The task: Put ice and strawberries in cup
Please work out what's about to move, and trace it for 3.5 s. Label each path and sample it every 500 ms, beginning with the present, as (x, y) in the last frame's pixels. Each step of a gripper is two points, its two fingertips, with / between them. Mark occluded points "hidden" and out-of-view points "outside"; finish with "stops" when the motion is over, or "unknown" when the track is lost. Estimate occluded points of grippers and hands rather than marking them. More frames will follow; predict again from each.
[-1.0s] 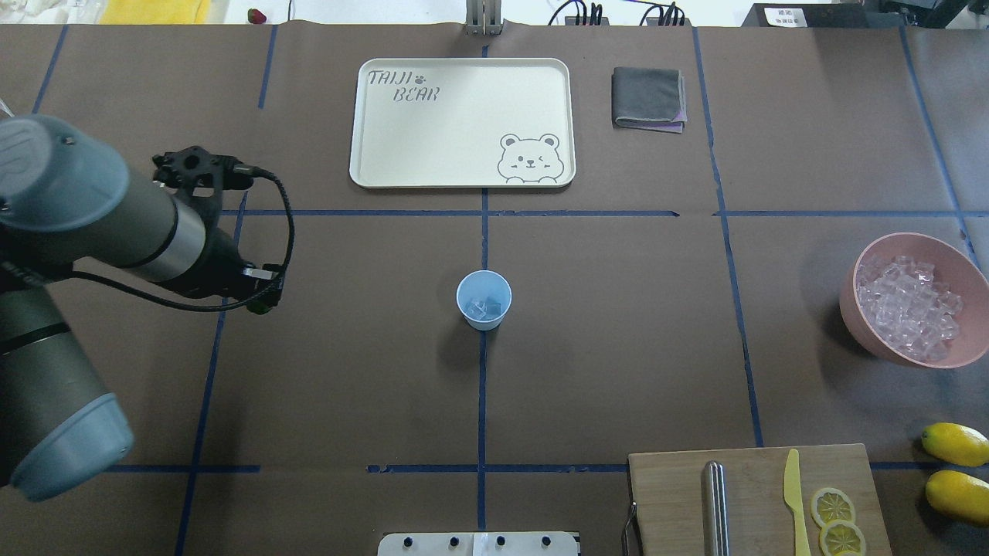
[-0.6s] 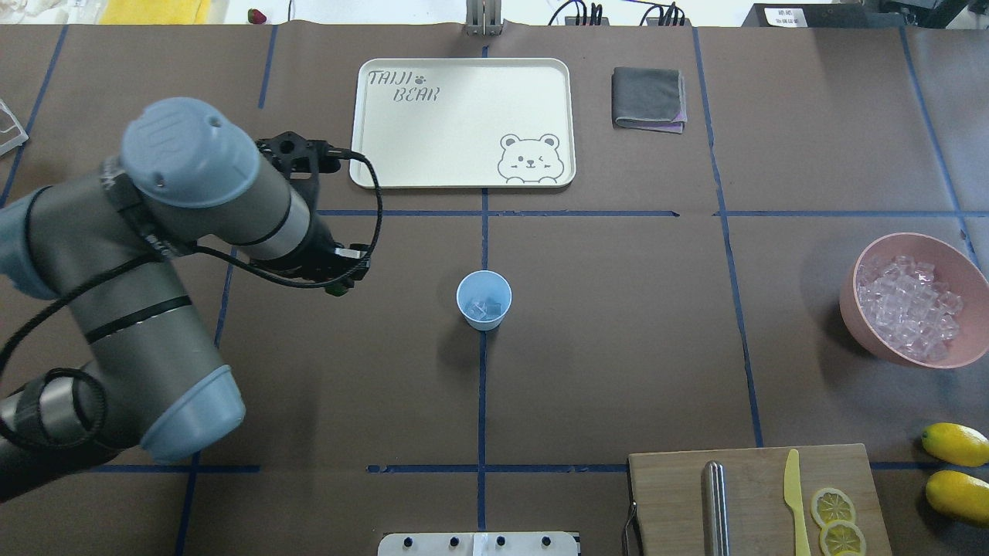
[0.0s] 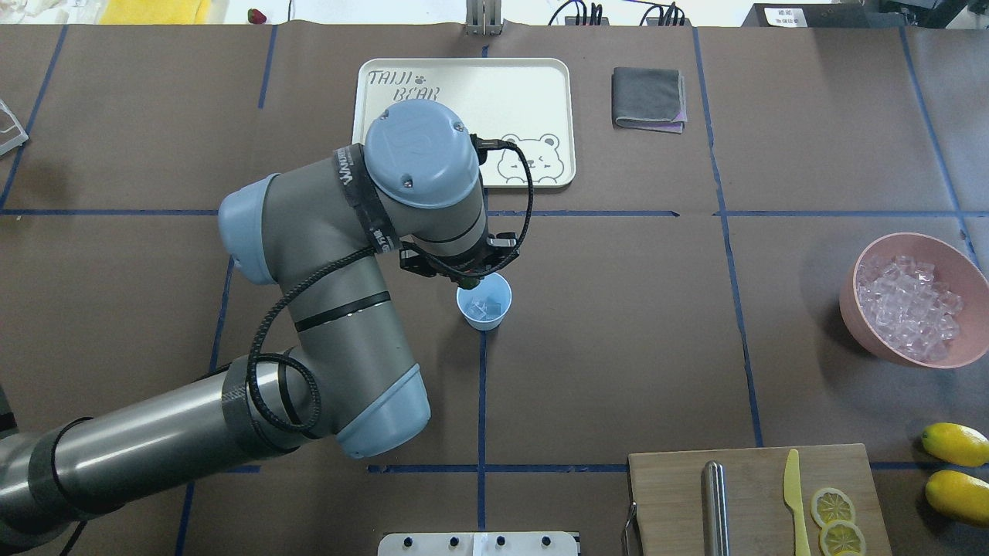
robot's left gripper: (456, 275)/(478, 273) (474, 292)/(496, 290) (462, 293)/(509, 289) (387, 286)/(453, 288) (190, 205)/(256, 224) outside/(12, 179) outside outside

